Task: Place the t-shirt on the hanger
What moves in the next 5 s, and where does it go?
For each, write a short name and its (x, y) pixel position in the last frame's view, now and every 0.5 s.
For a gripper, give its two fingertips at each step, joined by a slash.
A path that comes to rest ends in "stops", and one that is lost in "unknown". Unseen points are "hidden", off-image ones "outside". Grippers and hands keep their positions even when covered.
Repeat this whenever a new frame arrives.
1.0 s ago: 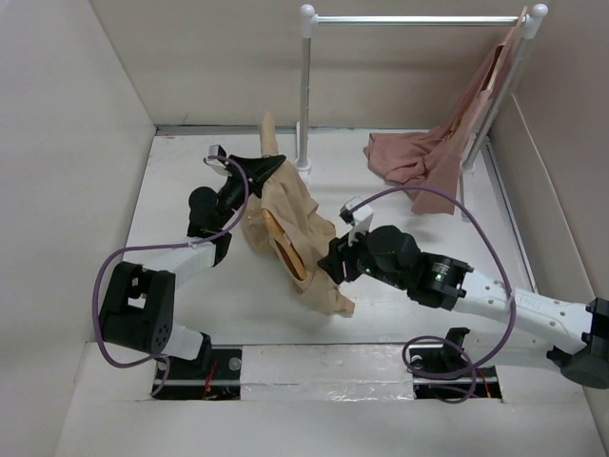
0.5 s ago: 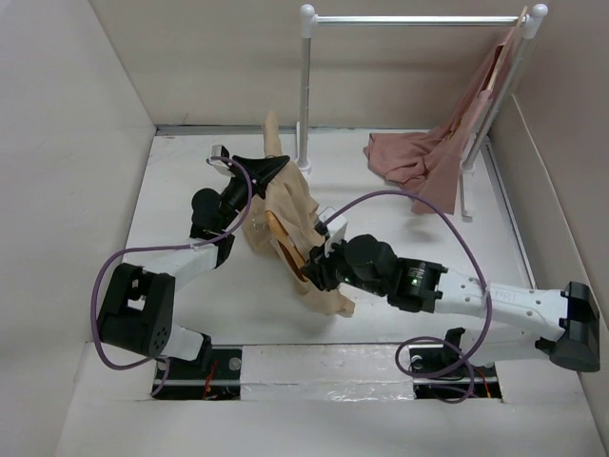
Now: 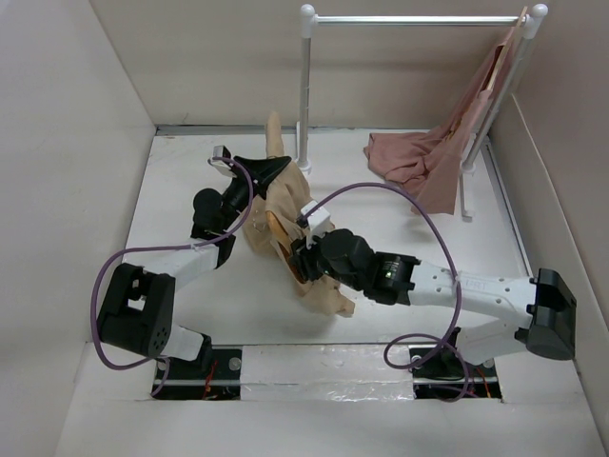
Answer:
tan t-shirt: (295, 230) (295, 231) (300, 231) (306, 229) (320, 232) (332, 235) (336, 237) (339, 236) (343, 228) (364, 211) (383, 196)
wooden hanger: (283, 216) (285, 216) (302, 214) (323, 208) (336, 204) (345, 202) (348, 202) (351, 197) (365, 184) (393, 147) (419, 113)
robot's left gripper: (290, 161)/(289, 158) (291, 163)/(290, 160) (298, 164)/(296, 151) (286, 164)/(294, 153) (299, 173)/(306, 173) (311, 191)/(322, 193) (327, 194)/(329, 195) (323, 173)/(323, 173) (311, 161)/(311, 161) (315, 88)/(315, 88) (327, 90)/(344, 90)
robot's right gripper: (288, 256)/(299, 247) (288, 252)/(294, 247) (320, 246)/(325, 243) (338, 238)/(341, 236) (346, 230)/(349, 229) (355, 224)/(358, 222) (356, 225)/(359, 223) (359, 224)/(363, 222) (377, 209)/(381, 208) (404, 167)/(408, 165) (431, 150)/(437, 148)

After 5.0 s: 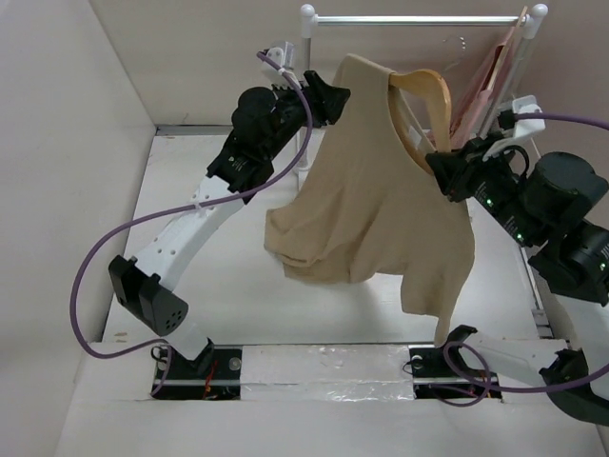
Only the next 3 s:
tan t-shirt: (383, 195) (381, 208) (400, 168) (407, 158) (406, 156) (414, 161) (413, 160)
wooden hanger: (420, 113) (417, 116) (451, 65) (464, 69) (466, 74) (467, 80) (467, 80)
robot's left gripper: (330, 89)/(345, 90) (305, 161)/(317, 161) (324, 218)/(336, 222) (323, 235)/(335, 239) (328, 238)/(340, 242) (327, 237)/(340, 241) (311, 224)/(329, 227)
robot's right gripper: (429, 150)/(435, 148) (423, 142)/(429, 141) (450, 85)/(455, 86) (460, 83)/(465, 84) (456, 96)/(462, 97) (471, 86)/(502, 92) (451, 173)/(489, 163)

